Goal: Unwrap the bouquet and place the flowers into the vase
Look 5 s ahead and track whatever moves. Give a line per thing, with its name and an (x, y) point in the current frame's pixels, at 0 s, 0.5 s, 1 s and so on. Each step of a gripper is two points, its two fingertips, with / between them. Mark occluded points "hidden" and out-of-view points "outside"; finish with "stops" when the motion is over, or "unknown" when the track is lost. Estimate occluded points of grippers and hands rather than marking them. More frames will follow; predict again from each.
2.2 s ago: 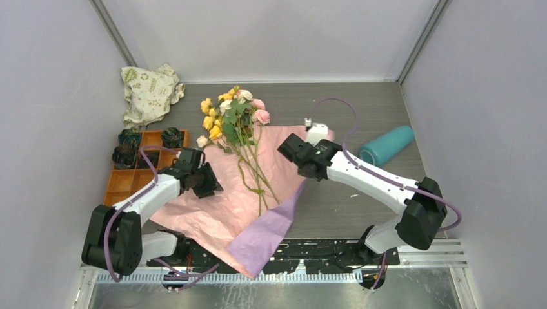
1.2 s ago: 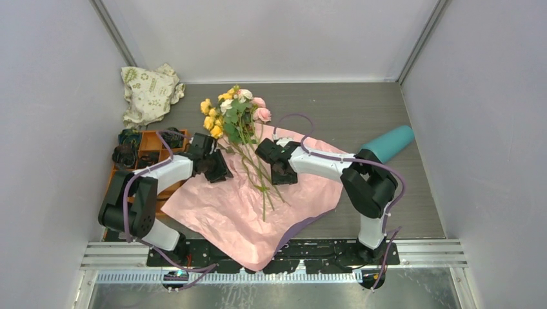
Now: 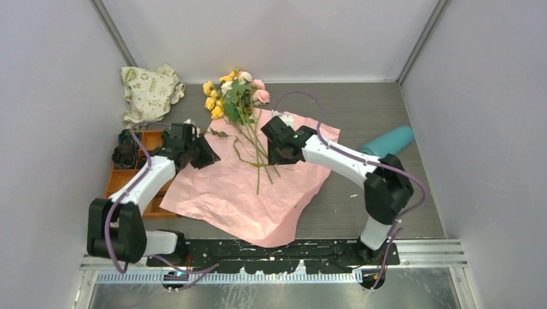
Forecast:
teal vase: (386, 147) (386, 147) (386, 147) (386, 147) (386, 147) (385, 146) (382, 145) (378, 143) (373, 146) stops
robot's left gripper: (214, 162)/(219, 159) (213, 162)/(218, 159) (229, 156)/(234, 153) (234, 157)/(239, 155) (236, 157)/(241, 155) (236, 158)/(241, 155) (239, 158)/(244, 156) stops
robot's right gripper: (274, 162)/(285, 161) (294, 211)/(306, 210) (341, 129)/(353, 138) (380, 128)/(388, 138) (386, 130)/(398, 147) (383, 135)/(395, 152) (380, 136)/(393, 152) (373, 135)/(391, 145) (365, 137)/(385, 145) (369, 138)/(388, 151) (370, 139)/(388, 153)

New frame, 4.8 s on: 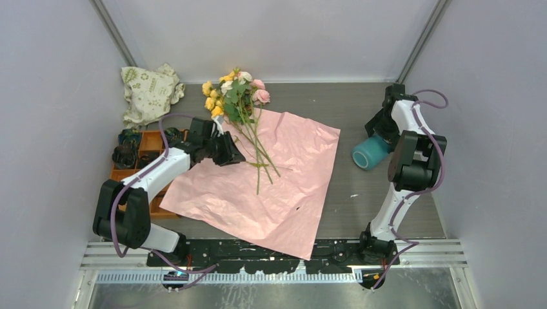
teal vase: (376, 148) (375, 148) (362, 147) (348, 147) (341, 147) (342, 148) (343, 150) (340, 143) (338, 138) (333, 131) (318, 120)
robot's right gripper: (370, 138)/(389, 153) (367, 139)/(386, 150) (328, 140)/(349, 148) (333, 129)/(356, 137) (344, 126)/(367, 134) (340, 135)/(361, 143) (340, 142)/(360, 149) (338, 131)/(359, 139) (331, 123)/(354, 129) (331, 104)/(357, 110) (311, 95)/(336, 98)

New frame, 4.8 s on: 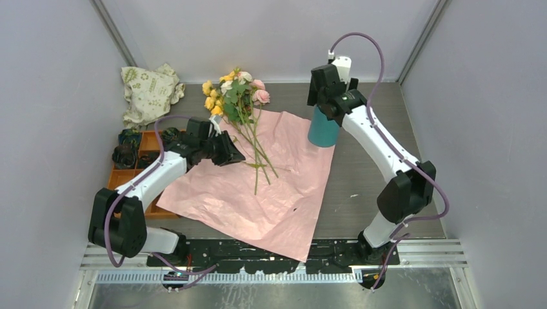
pink wrapping paper: (251, 180) (251, 180) (250, 182) (249, 183) (246, 186) (244, 188) stops
teal vase: (325, 124) (304, 114) (310, 126) (318, 136) (315, 145) (312, 153) stops
robot's left gripper: (240, 160)/(244, 158) (240, 158)/(244, 156) (240, 158)/(244, 156) (241, 158)/(245, 156) (239, 159)/(243, 157) (239, 162)/(243, 161) (239, 163)/(243, 161) (239, 163)/(243, 161) (235, 142)/(241, 140) (176, 129)/(182, 122) (206, 139)/(212, 132)
robot's right gripper: (319, 98)/(344, 102) (297, 103)/(318, 104) (307, 117)/(328, 124) (315, 123)/(334, 134) (313, 128)/(333, 139) (307, 137)/(329, 147) (304, 138)/(327, 148) (304, 128)/(329, 140) (301, 81)/(332, 93) (264, 68)/(281, 70) (251, 120)/(267, 119)

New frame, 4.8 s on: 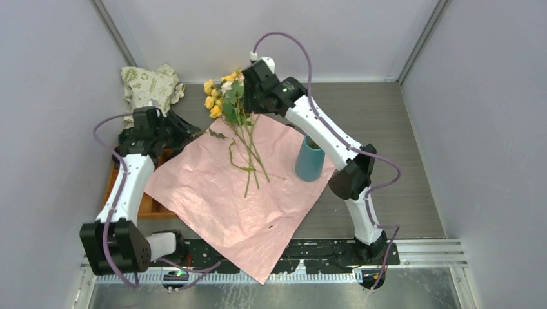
white flower stem: (240, 119) (240, 119) (240, 119) (240, 119) (241, 116) (251, 88) (271, 58) (298, 47) (321, 58) (331, 77) (340, 83)
robot's left gripper: (193, 136)/(198, 129) (231, 119)/(240, 114) (232, 118)/(240, 115) (236, 123)/(244, 121) (239, 124)/(240, 123) (245, 94)/(246, 94) (287, 71)/(288, 71) (314, 53)/(315, 53) (318, 79)/(322, 81) (313, 102)/(320, 105) (315, 105)/(319, 107)
robot's right gripper: (249, 108)/(262, 107) (276, 100)/(296, 101) (301, 104)/(322, 107) (304, 110)/(324, 114) (308, 114)/(327, 118) (315, 118)/(333, 123) (352, 119)/(371, 128) (364, 125)/(384, 135) (365, 127)/(385, 136) stops

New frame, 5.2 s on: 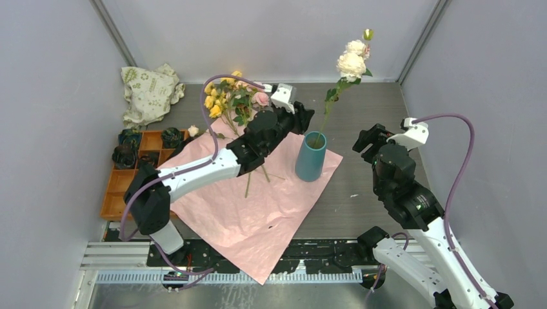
yellow flower stem: (232, 116) (232, 116) (232, 116) (231, 116) (230, 116) (228, 116) (229, 116) (222, 105) (258, 73) (289, 53) (312, 60)
robot's left gripper: (305, 107)/(313, 110) (249, 104)/(257, 101) (233, 119)/(233, 118) (231, 127)/(235, 123) (225, 119)/(230, 114) (219, 120)/(225, 113) (223, 124)/(227, 120) (223, 119)/(224, 119) (233, 80)/(234, 80) (285, 72)/(286, 73) (304, 67)/(305, 67)
robot's right gripper: (362, 131)/(382, 140) (358, 132)/(384, 144) (357, 133)/(383, 145) (354, 135)/(379, 146) (352, 135)/(377, 146) (351, 135)/(377, 146) (351, 136)/(377, 146) (350, 136)/(375, 147) (350, 138)/(374, 150) (357, 142)/(381, 155) (360, 144)/(385, 156)

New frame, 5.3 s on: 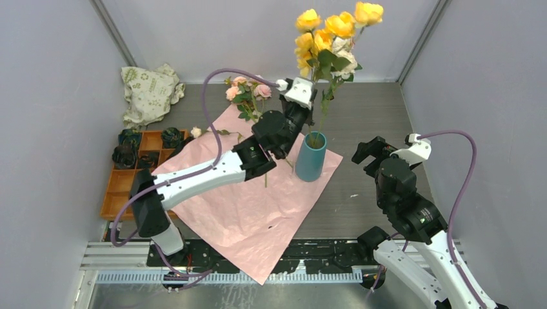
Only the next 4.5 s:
pink wrapping paper: (243, 190) (243, 190) (243, 190) (243, 190) (243, 190) (243, 190) (243, 190) (243, 192) (245, 197) (246, 202)
yellow flower stem: (328, 65) (358, 108) (363, 129) (363, 128) (367, 128) stops
pink flower stem: (255, 115) (255, 115) (255, 115) (255, 115) (255, 115) (255, 115) (255, 115) (253, 119) (249, 125) (245, 131)
robot's left gripper: (314, 88)/(315, 89) (326, 116)/(341, 123) (302, 124)/(324, 131) (228, 101)/(256, 94) (230, 115)/(251, 104) (241, 111)/(257, 105) (251, 106)/(267, 102) (255, 113)/(266, 111) (255, 120)/(256, 120) (245, 127)/(245, 127)
robot's right gripper: (361, 144)/(385, 157) (360, 145)/(384, 158) (359, 146)/(384, 158) (356, 145)/(381, 158) (356, 145)/(379, 158) (350, 147)/(374, 159) (346, 147)/(370, 158) (346, 147)/(370, 158) stops

